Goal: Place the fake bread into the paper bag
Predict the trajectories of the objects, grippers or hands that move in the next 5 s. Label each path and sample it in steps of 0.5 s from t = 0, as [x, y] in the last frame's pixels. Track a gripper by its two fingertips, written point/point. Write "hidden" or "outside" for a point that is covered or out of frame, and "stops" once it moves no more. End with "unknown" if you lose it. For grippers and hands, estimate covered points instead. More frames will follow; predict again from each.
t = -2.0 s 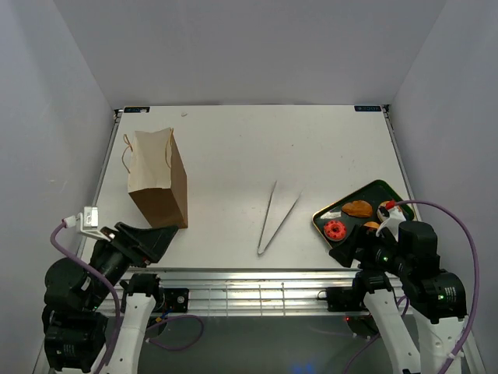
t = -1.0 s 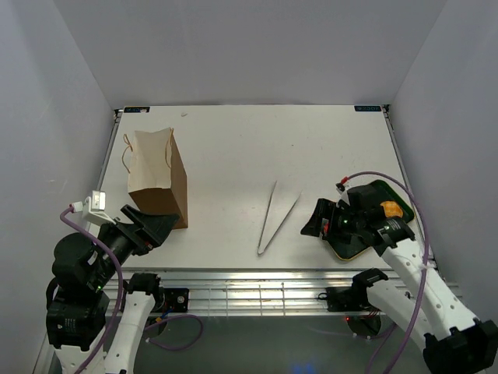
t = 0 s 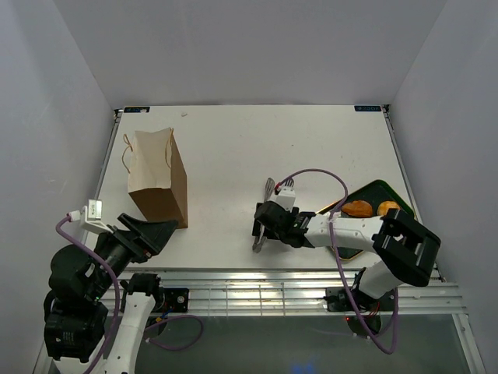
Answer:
metal tongs: [269, 213] [264, 212] [265, 213] [270, 212] [282, 217] [294, 226] [295, 230] [295, 230] [295, 230] [291, 229] [289, 230]
robot's left gripper: [161, 227]/[175, 220] [161, 228]/[176, 222] [161, 231]/[176, 227] [163, 233]/[177, 228] [164, 233]/[178, 229] [146, 193]/[163, 179] [152, 166]/[170, 147] [154, 172]/[171, 155] [157, 178]/[176, 162] [152, 201]/[171, 191] [147, 216]/[166, 210]
robot's right gripper: [257, 227]/[279, 229] [255, 219]/[277, 222] [255, 212]/[277, 215] [261, 216]/[277, 218] [279, 205]/[295, 208] [305, 194]/[322, 197] [295, 211]/[318, 211] [288, 244]/[308, 240] [287, 239]/[311, 236] [277, 235]/[298, 233] [283, 234]/[293, 235]

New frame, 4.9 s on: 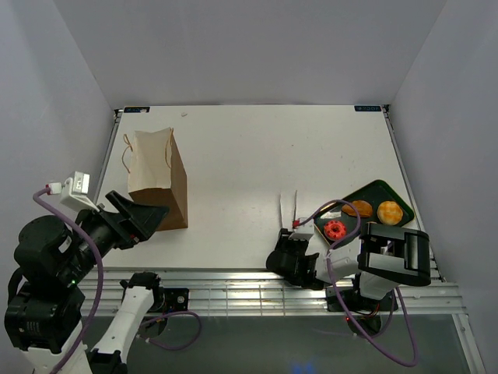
metal tongs: [289, 230] [291, 231] [284, 207] [293, 200] [326, 204] [350, 208] [373, 207] [385, 208] stops
robot's left gripper: [148, 212]/[167, 205] [147, 207]/[167, 200] [153, 171]/[170, 158] [148, 173]/[165, 158] [136, 166]/[157, 148] [142, 162]/[164, 145] [150, 157]/[173, 142] [156, 149]/[178, 134] stops
robot's right gripper: [282, 233]/[294, 234] [284, 240]/[287, 240] [282, 210]/[288, 210] [288, 201]/[293, 203] [329, 197]/[334, 200] [344, 207]/[350, 211] [364, 204]/[372, 211] [373, 204]/[382, 213] [371, 205]/[381, 216] [369, 206]/[379, 218] [368, 207]/[376, 217]

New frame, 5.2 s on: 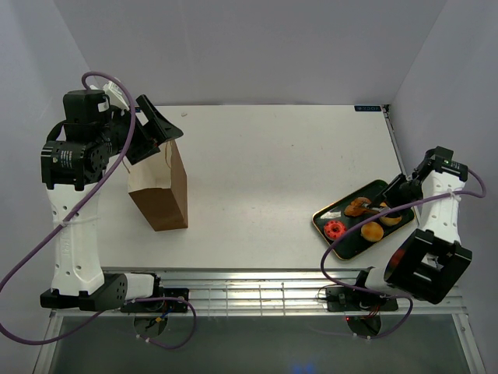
brown paper bag: [159, 179] [159, 179] [159, 179] [159, 179] [159, 179] [168, 175] [187, 166] [208, 171] [210, 176] [205, 178] [204, 179]
metal tongs: [384, 208] [381, 190] [333, 149] [284, 146] [252, 145] [261, 144] [271, 142] [274, 143] [276, 156] [272, 164] [265, 166]
golden croissant: [357, 206] [352, 182] [301, 137] [238, 135] [196, 132] [202, 129] [214, 125] [218, 126] [223, 142] [222, 155] [210, 170]
robot's left gripper: [159, 147]/[181, 132] [159, 146]/[180, 131] [133, 139]/[157, 121] [99, 169]/[119, 151] [110, 168]/[129, 152] [130, 150]/[130, 150] [166, 132]/[166, 132] [187, 129]/[187, 129] [190, 152]/[190, 152] [188, 161]/[188, 161] [187, 166]/[187, 166]
robot's right gripper: [369, 207]/[375, 214] [375, 191]/[379, 197] [321, 139]/[325, 142] [249, 148]/[252, 149] [252, 147]/[255, 148] [258, 145]/[261, 146] [270, 144]/[273, 146] [273, 145]/[276, 147] [274, 157]/[278, 158] [268, 166]/[273, 167] [261, 167]/[269, 169]

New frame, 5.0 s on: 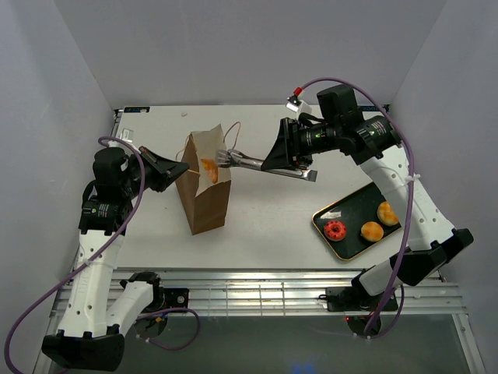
metal tongs: [265, 166] [265, 161] [278, 153] [324, 129] [346, 131] [354, 185] [356, 221] [352, 231] [350, 235] stops
robot's left gripper: [188, 165]/[188, 165] [187, 168]/[187, 168] [186, 176]/[186, 176] [187, 184]/[187, 184] [191, 185]/[191, 185] stops
robot's right gripper: [261, 167]/[268, 170] [261, 163]/[268, 165] [270, 155]/[276, 158] [322, 130]/[328, 136] [342, 123]/[347, 131] [349, 180]/[357, 189] [350, 219]/[359, 227] [350, 230]/[360, 238] [348, 236]/[358, 245] [344, 239]/[352, 247] [346, 235]/[352, 240]

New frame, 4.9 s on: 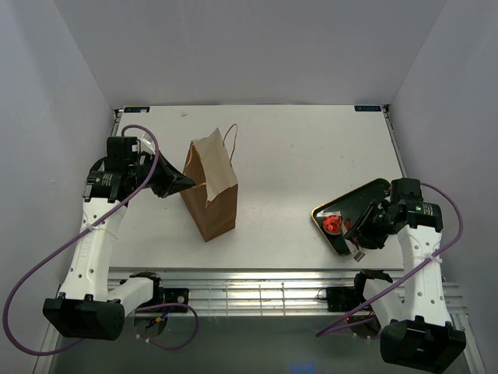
metal tongs: [348, 237] [354, 227] [357, 218] [357, 219] [358, 226] [361, 224] [364, 221] [362, 225] [359, 225] stops
red-iced donut: [332, 224] [337, 216] [341, 219] [341, 219] [343, 219] [345, 220] [345, 220] [345, 219] [343, 216] [341, 212] [341, 209]
robot's right gripper: [345, 237]/[351, 242] [351, 226]/[355, 229] [354, 216]/[358, 219] [353, 217]/[360, 222] [355, 223]/[364, 229] [356, 222]/[366, 229] [360, 219]/[371, 227] [357, 225]/[368, 234] [354, 224]/[364, 233] [352, 224]/[359, 231] [354, 222]/[358, 227]

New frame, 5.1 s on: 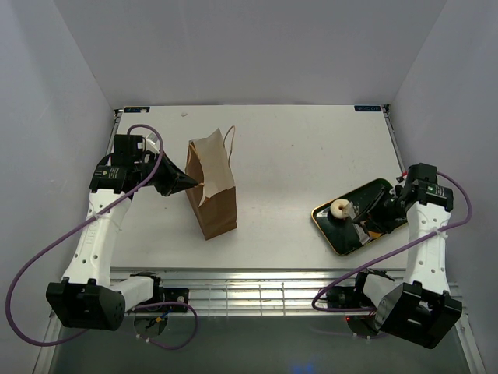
metal tongs: [357, 223] [359, 213] [350, 188] [322, 158] [279, 167] [273, 173] [271, 178] [270, 172] [271, 158] [278, 137] [338, 113]
red-iced donut: [341, 209] [341, 198] [323, 169] [276, 133] [215, 146] [215, 156] [213, 174] [207, 186] [212, 193] stops
robot's left gripper: [196, 183]/[196, 183] [196, 183]/[196, 183] [196, 183]/[196, 183] [196, 181]/[196, 181] [193, 186]/[193, 186] [191, 187]/[191, 187] [191, 187]/[191, 187] [190, 188]/[190, 188] [185, 197]/[192, 188] [178, 200]/[192, 182] [170, 192]/[187, 174]
robot's right gripper: [354, 221]/[358, 226] [358, 212]/[361, 216] [353, 192]/[355, 195] [317, 153]/[320, 155] [277, 175]/[279, 176] [270, 177]/[273, 179] [268, 179]/[273, 181] [267, 176]/[273, 179] [267, 160]/[271, 164] [270, 136]/[274, 141] [347, 117]/[349, 126]

